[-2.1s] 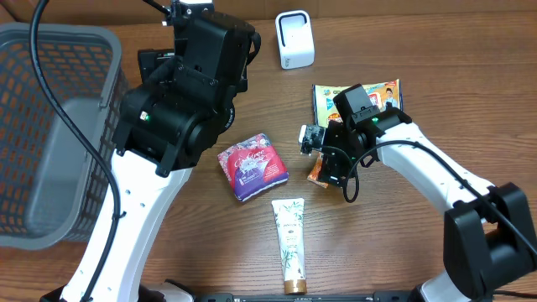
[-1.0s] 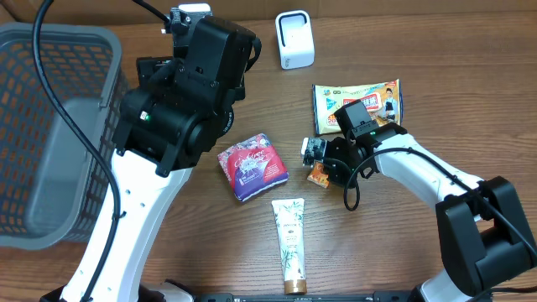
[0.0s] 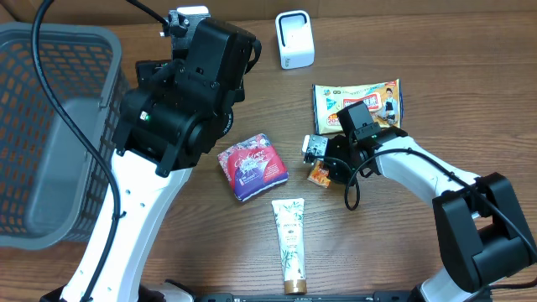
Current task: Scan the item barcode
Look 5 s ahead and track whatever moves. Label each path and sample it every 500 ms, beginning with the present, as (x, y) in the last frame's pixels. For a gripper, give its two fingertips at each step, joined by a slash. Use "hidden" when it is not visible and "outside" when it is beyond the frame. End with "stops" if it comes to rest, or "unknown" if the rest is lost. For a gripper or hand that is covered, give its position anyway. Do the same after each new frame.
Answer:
small orange tissue packet: (322, 171) (326, 171) (326, 171) (326, 171) (326, 171) (325, 171) (325, 172) (325, 172) (319, 167) (306, 154) (289, 135)
robot's left gripper: (158, 72)/(217, 66) (158, 73)/(217, 66) (157, 75)/(216, 68) (156, 80)/(215, 74) (155, 81)/(214, 75) (155, 81)/(214, 75) (155, 81)/(214, 76) (155, 81)/(214, 76) (155, 81)/(214, 76) (155, 81)/(214, 76) (153, 86)/(212, 82)
robot's right gripper: (324, 168)/(324, 168) (326, 175)/(334, 138) (325, 173)/(330, 135) (326, 177)/(333, 141) (322, 182)/(333, 149) (320, 192)/(330, 159) (319, 191)/(328, 157) (320, 184)/(327, 161) (318, 185)/(326, 163) (297, 147)/(314, 134) (274, 130)/(292, 139)

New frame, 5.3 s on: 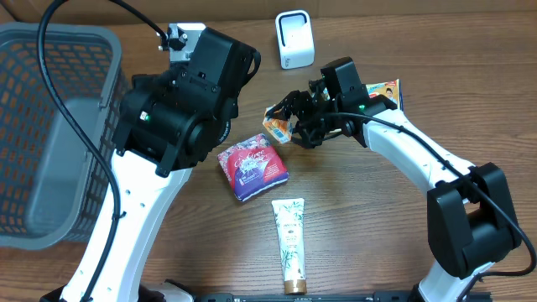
small orange tissue packet: (279, 124) (276, 123) (285, 118) (287, 93) (313, 43) (320, 30) (293, 29) (283, 31) (291, 30) (314, 12) hidden
robot's left gripper: (152, 91)/(210, 87) (142, 118)/(200, 108) (156, 127)/(212, 112) stops
robot's right gripper: (268, 115)/(282, 134) (270, 109)/(279, 135) (280, 104)/(287, 130) (281, 83)/(288, 98) (306, 47)/(323, 45) (311, 27)/(331, 24) (282, 23)/(300, 18) (279, 36)/(296, 28) (280, 37)/(298, 29) (303, 22)/(325, 15) (455, 71)/(480, 84)

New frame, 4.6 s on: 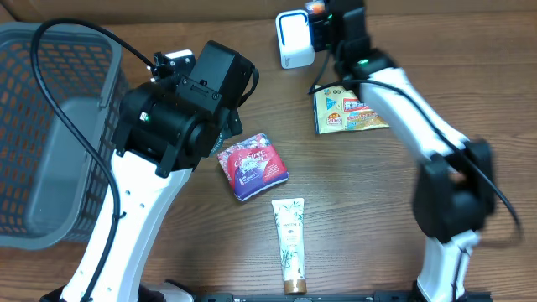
small orange tissue packet: (319, 8) hidden hidden (534, 191) (534, 191) hidden (534, 191) stops
pale yellow wet wipes pack: (357, 107) (357, 107) (357, 107) (357, 107) (357, 107) (354, 108) (340, 111) (333, 131) (349, 148) (375, 158) (372, 170)
robot's right gripper: (317, 17)/(342, 12) (494, 89)/(515, 104) outside outside (432, 74)/(452, 97) (392, 92)/(411, 108) (368, 97)/(380, 104) (364, 130)/(364, 130) (399, 120)/(399, 120) (426, 134)/(426, 134) (371, 150)/(371, 150)

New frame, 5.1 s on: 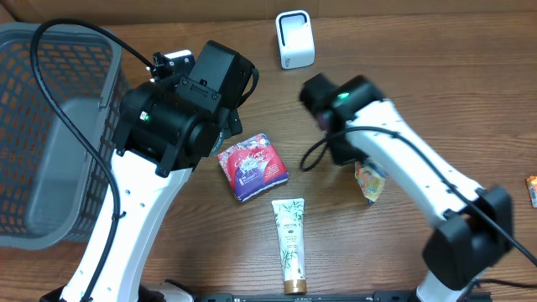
pale yellow wet wipes pack: (366, 172) (342, 170) (319, 169) (308, 168) (308, 168) (308, 167) (306, 159) (307, 158) (312, 160) (321, 164) (327, 164)
robot's right gripper: (361, 152)/(361, 152) (265, 189)/(301, 173) (296, 148)/(338, 154) (337, 121)/(337, 121) (342, 187)/(342, 187) (343, 176)/(343, 176) (350, 143)/(350, 143) (344, 125)/(344, 125) (289, 151)/(289, 151) (328, 194)/(328, 194) (324, 165)/(324, 165)

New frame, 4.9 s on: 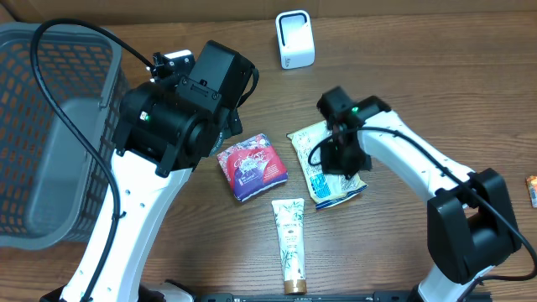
robot's right gripper: (334, 171)/(334, 171) (334, 154)/(334, 154) (339, 159)/(344, 160) (313, 159)/(313, 159) (305, 196)/(305, 196) (340, 206)/(340, 206) (307, 165)/(346, 168) (377, 129)/(407, 140) (364, 162)/(385, 169) (336, 160)/(351, 162) (335, 168)/(335, 168)

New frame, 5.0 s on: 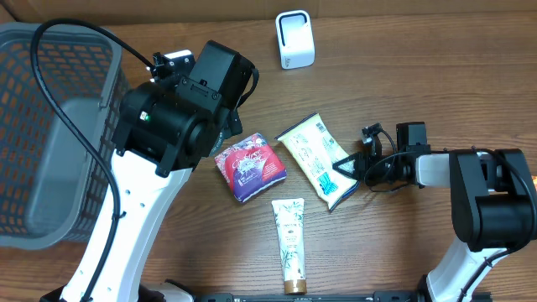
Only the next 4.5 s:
pale yellow wet wipes pack: (319, 161) (320, 153) (324, 144) (325, 149) (332, 127) (352, 72) (366, 34) (348, 30) (336, 34) (325, 43)
robot's right gripper: (335, 168)/(335, 168) (337, 143)/(337, 143) (339, 148)/(339, 148) (341, 144)/(341, 144) (340, 133)/(340, 133) (370, 74)/(370, 74) (354, 37)/(354, 37) (351, 30)/(351, 30) (338, 34)/(338, 34) (324, 54)/(324, 54)

